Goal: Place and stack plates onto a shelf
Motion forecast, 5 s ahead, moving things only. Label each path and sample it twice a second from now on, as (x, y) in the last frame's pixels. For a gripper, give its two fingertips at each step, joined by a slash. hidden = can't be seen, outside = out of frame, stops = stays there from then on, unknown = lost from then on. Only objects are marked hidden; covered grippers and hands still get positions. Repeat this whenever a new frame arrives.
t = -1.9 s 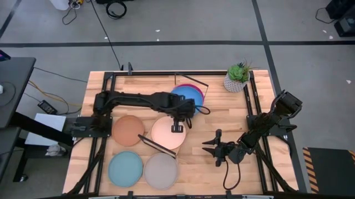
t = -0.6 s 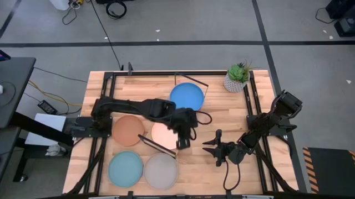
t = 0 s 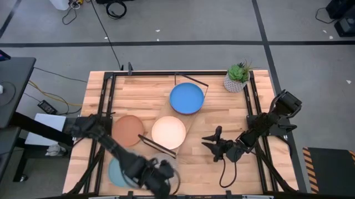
grey plate: (161, 171) (161, 171) (160, 171) (160, 171) (177, 183) (187, 155) (185, 138) (177, 134) (171, 131) stops
robot's left gripper: (165, 182)/(166, 188) (159, 194)/outside (158, 187)/(159, 193) (160, 191)/(160, 191) outside (195, 174)/(195, 175) (189, 133)/(189, 134) (182, 141)/(183, 142) (183, 138)/(186, 142) (186, 169)/(185, 176) (155, 181)/(158, 187)
robot's right gripper: (202, 143)/(202, 139) (197, 137)/(198, 133) (194, 138)/(194, 134) (194, 138)/(194, 134) (194, 138)/(194, 134) (199, 137)/(200, 133) (205, 147)/(205, 143) (208, 153)/(208, 149) (207, 152)/(207, 148) (206, 150)/(206, 146) (199, 145)/(200, 141)

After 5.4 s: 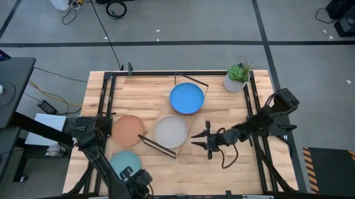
teal plate: (124, 169) (124, 169) (124, 169) (125, 170) (157, 175) (179, 144) (175, 131) (169, 130) stops
robot's left gripper: (142, 181)/(145, 185) (141, 180)/(145, 183) (137, 179)/(141, 182) (136, 178)/(137, 178) (158, 193)/(159, 193) (186, 165)/(186, 165) (183, 141)/(183, 142) (175, 143)/(177, 145) (178, 138)/(180, 144) (166, 136)/(169, 141) (141, 131)/(145, 135)
robot's right gripper: (191, 143)/(191, 138) (188, 140)/(187, 136) (188, 139)/(187, 135) (189, 142)/(188, 138) (191, 145)/(190, 141) (197, 147)/(196, 143) (204, 152)/(204, 148) (205, 153)/(205, 148) (203, 151)/(203, 147) (201, 150)/(201, 146) (200, 150)/(200, 146)

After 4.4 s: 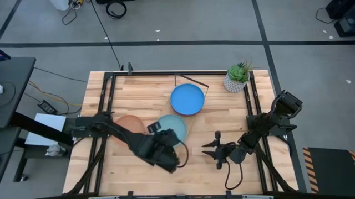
terracotta plate: (128, 130) (128, 130) (128, 130) (128, 130) (127, 130) (122, 130) (129, 114) (154, 116) (172, 125) (171, 129) (171, 130)
robot's left gripper: (169, 135)/(172, 140) (146, 132)/(150, 137) (125, 141)/(129, 145) (123, 146)/(126, 150) (124, 143)/(126, 148) (126, 148)/(126, 148) (133, 134)/(133, 135) (160, 126)/(160, 127) (178, 143)/(178, 143) (173, 142)/(175, 145) (171, 138)/(173, 143)

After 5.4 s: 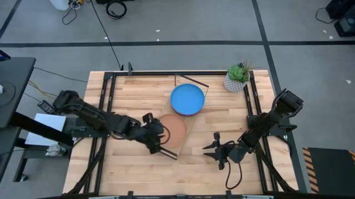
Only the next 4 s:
robot's left gripper: (164, 131)/(165, 136) (159, 127)/(159, 132) (151, 118)/(150, 123) (144, 116)/(144, 121) (143, 118)/(143, 123) stops
robot's right gripper: (203, 154)/(202, 149) (208, 147)/(207, 143) (212, 132)/(212, 129) (218, 121)/(218, 120) (220, 117)/(220, 115) stops

